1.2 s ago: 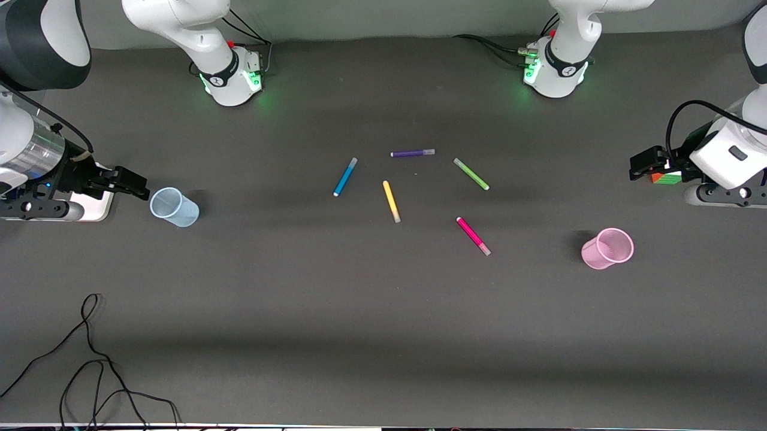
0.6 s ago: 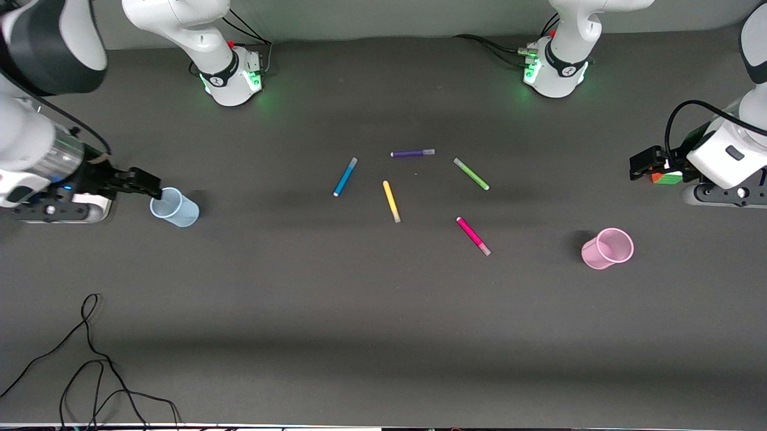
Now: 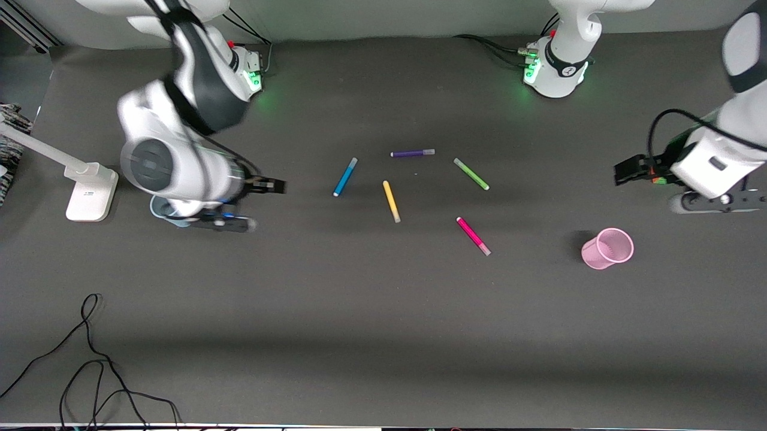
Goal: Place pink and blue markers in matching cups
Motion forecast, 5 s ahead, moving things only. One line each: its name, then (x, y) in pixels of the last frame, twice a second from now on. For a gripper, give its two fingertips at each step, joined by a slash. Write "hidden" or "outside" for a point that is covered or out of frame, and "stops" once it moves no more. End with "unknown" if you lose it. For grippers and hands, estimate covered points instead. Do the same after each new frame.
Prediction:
blue marker: (345, 177) (345, 177) (345, 177) (345, 177) (345, 177) (344, 176) (303, 178) (207, 197) (155, 210) hidden (160, 210)
pink marker: (473, 236) (473, 236) (473, 236) (473, 236) (473, 236) hidden (473, 236) (473, 236) hidden (611, 206) (650, 202)
robot's left gripper: (619, 181)/(665, 179) (540, 209)/(579, 194) (506, 221)/(536, 196) (477, 224)/(503, 201) (460, 232)/(484, 212) (457, 237)/(479, 218) (462, 233)/(472, 225) (465, 231)/(469, 228) (505, 233)/(510, 229) (612, 196)/(619, 195) (649, 186)/(657, 186)
robot's right gripper: (240, 184)/(277, 188) (305, 183)/(336, 190) (321, 185)/(349, 193) (327, 190)/(344, 195) (333, 191)/(342, 194) (336, 192)/(341, 193) (308, 190)/(313, 191) (195, 210)/(201, 210) (130, 240)/(137, 239) (148, 231)/(155, 230) (155, 227)/(161, 225)

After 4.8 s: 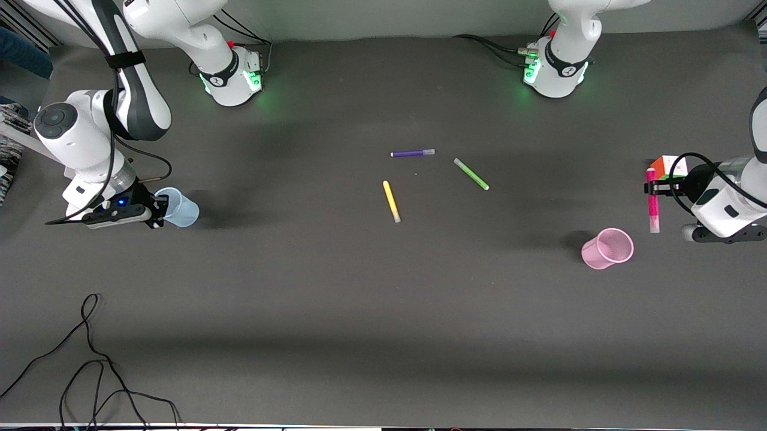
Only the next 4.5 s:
pink marker: (653, 200) (644, 205) (625, 212) (620, 221) (615, 231) (609, 242) stops
robot's left gripper: (646, 189)/(654, 188) (641, 194)/(648, 194) (624, 201)/(630, 201) (618, 210)/(625, 211) (611, 216)/(624, 217) (620, 224)/(659, 227) (663, 206)/(710, 209) (669, 187)/(719, 191) (644, 178)/(697, 180) (647, 178)/(697, 179)
robot's right gripper: (153, 226)/(160, 224) (156, 229)/(163, 227) (148, 222)/(154, 221) (156, 216)/(163, 215) (142, 214)/(171, 209) (124, 215)/(159, 210) (127, 201)/(168, 196) (107, 189)/(151, 185) (104, 214)/(147, 212) (103, 199)/(147, 196)

